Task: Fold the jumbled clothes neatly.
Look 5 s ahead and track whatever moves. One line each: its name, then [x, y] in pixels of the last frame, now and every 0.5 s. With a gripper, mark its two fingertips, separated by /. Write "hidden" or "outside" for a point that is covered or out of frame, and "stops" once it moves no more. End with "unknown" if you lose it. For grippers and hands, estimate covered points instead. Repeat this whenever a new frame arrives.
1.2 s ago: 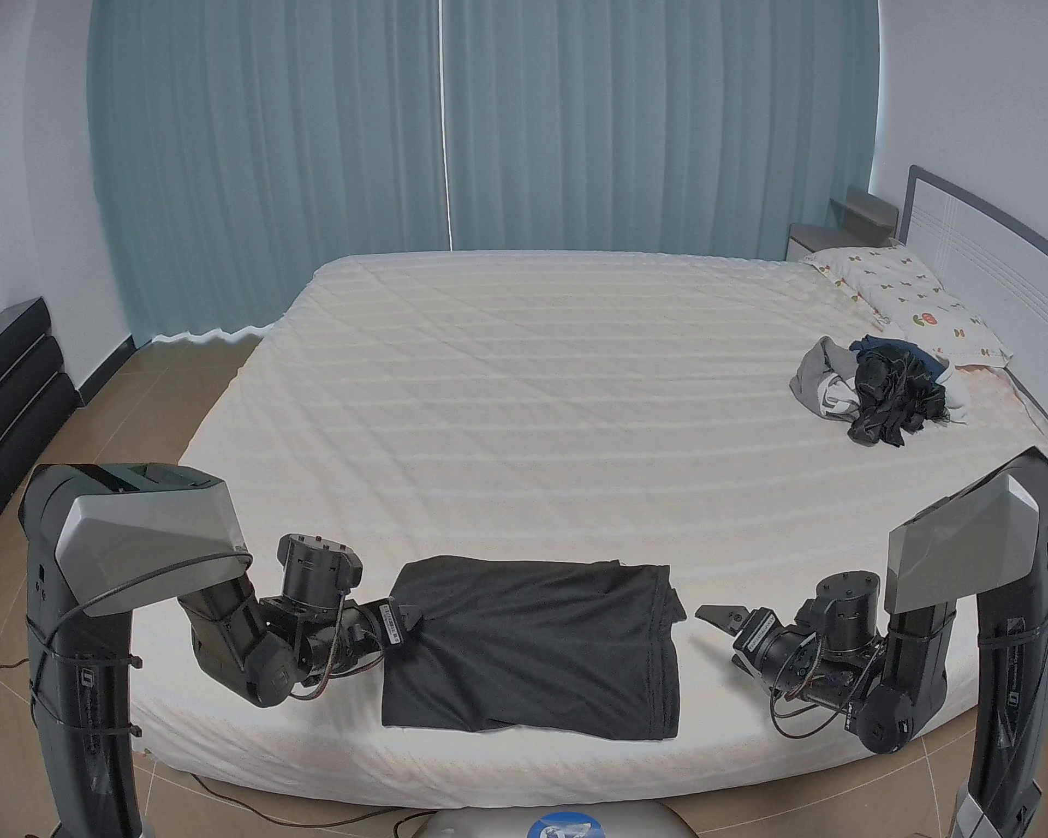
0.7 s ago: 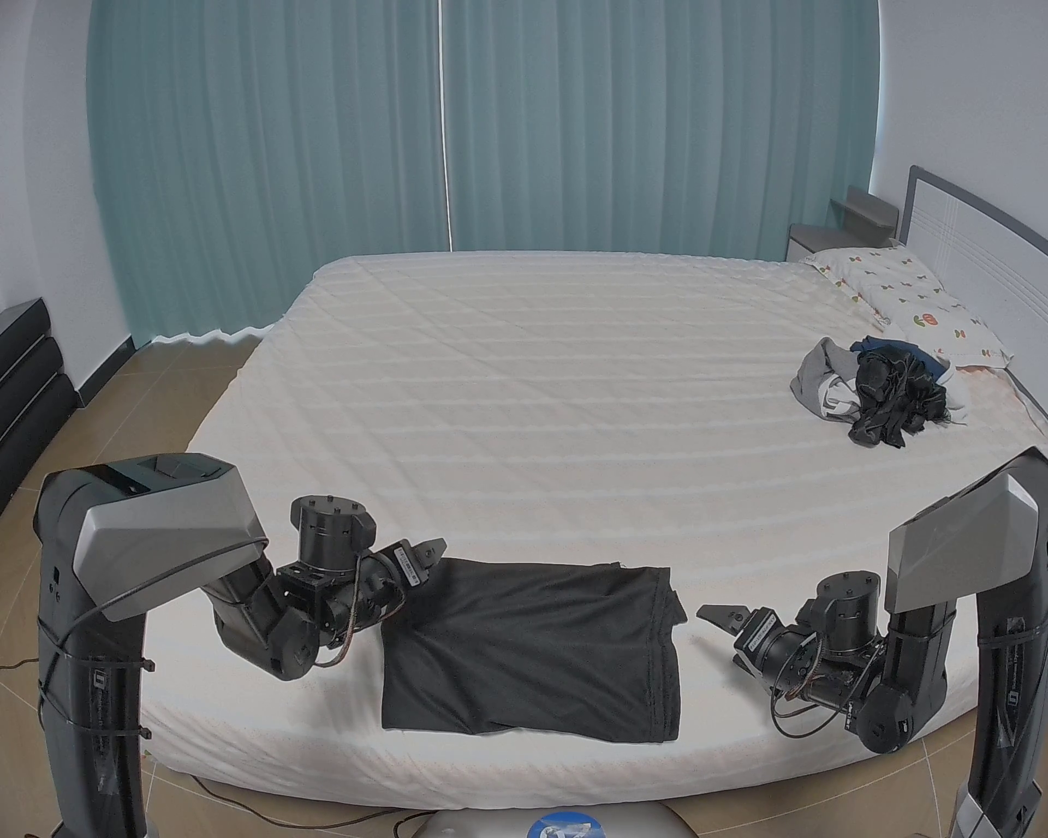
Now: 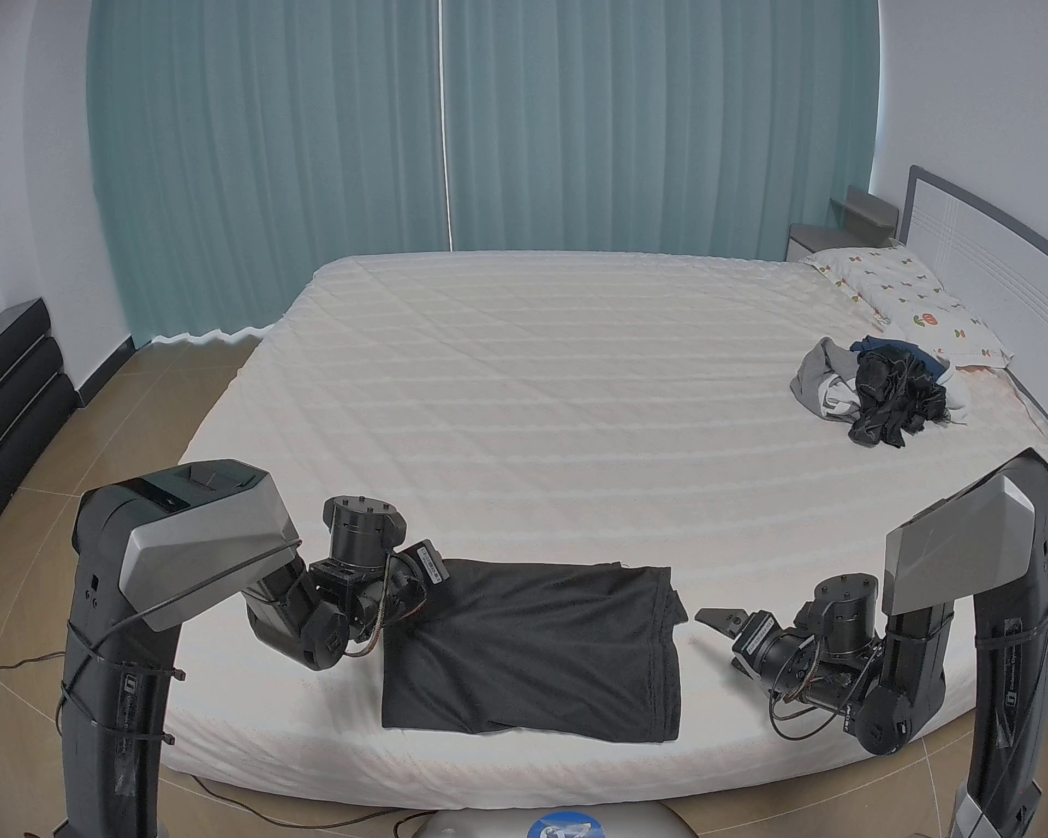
robot's left gripper: [420, 562]/[433, 556] [399, 550]/[403, 548] [377, 569]/[434, 538] [357, 560]/[413, 525] [317, 463]/[378, 421] [226, 374]/[308, 338] [77, 451]/[157, 431] outside/[50, 581] outside/[27, 649] [24, 684]/[91, 704] [21, 686]/[92, 706]
robot's right gripper: [702, 609]/[736, 655] [700, 608]/[735, 653] [659, 600]/[704, 636] [646, 560]/[696, 595] [756, 523]/[804, 562] [889, 522]/[939, 537] [960, 628]/[1010, 609] [991, 688]/[1043, 660] [982, 706]/[1044, 660] [980, 711]/[1040, 665] [984, 705]/[1039, 668]

